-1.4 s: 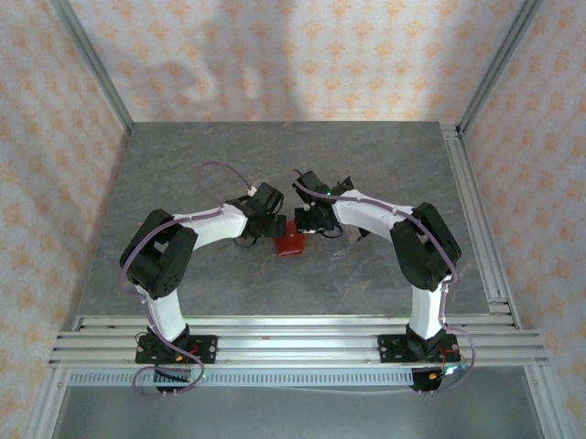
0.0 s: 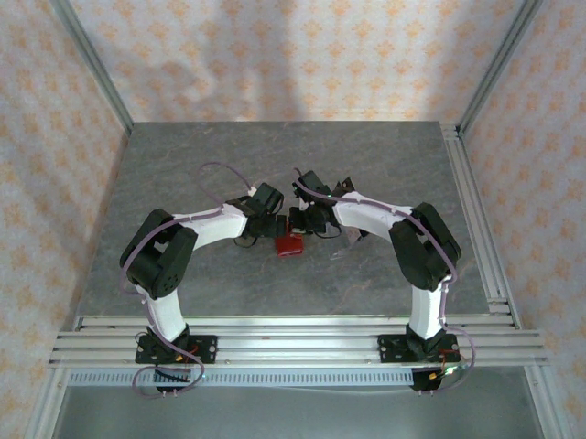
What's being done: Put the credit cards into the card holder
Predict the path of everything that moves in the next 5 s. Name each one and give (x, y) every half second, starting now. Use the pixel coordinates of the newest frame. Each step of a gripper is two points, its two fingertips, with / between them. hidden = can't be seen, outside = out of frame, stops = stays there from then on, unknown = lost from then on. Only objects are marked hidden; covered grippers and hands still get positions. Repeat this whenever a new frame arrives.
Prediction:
robot's left gripper: (248, 226)/(277, 227) (249, 226)/(278, 227) (249, 226)/(278, 227) (249, 226)/(278, 227) (249, 226)/(278, 227) (249, 226)/(277, 227) (235, 228)/(264, 226) (235, 239)/(264, 237) stops
robot's right gripper: (293, 230)/(293, 230) (292, 230)/(292, 230) (291, 229)/(291, 229) (294, 231)/(294, 231) (292, 232)/(292, 232) (290, 234)/(290, 234) (287, 235)/(287, 235) (286, 235)/(286, 235) (287, 238)/(287, 238) (288, 243)/(288, 243) (289, 246)/(289, 246)

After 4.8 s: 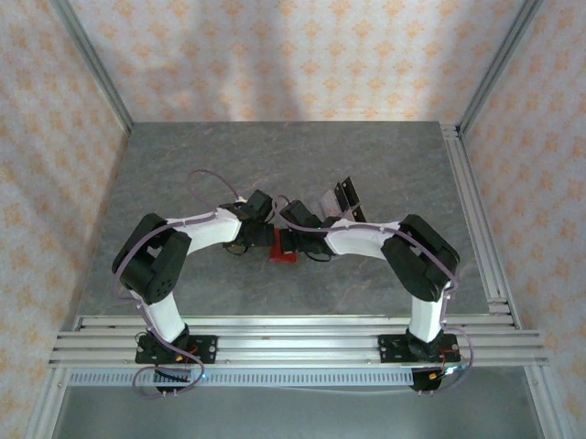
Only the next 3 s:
robot's left gripper: (236, 239)/(265, 238) (236, 239)/(265, 238) (236, 238)/(265, 238) (235, 237)/(264, 237) (227, 208)/(258, 206) (182, 181)/(219, 176) (157, 213)/(191, 206)
robot's right gripper: (288, 244)/(288, 244) (289, 246)/(289, 246) (288, 247)/(288, 247) (279, 247)/(292, 244) (290, 202)/(318, 200) (391, 154)/(423, 169) (411, 206)/(441, 217)

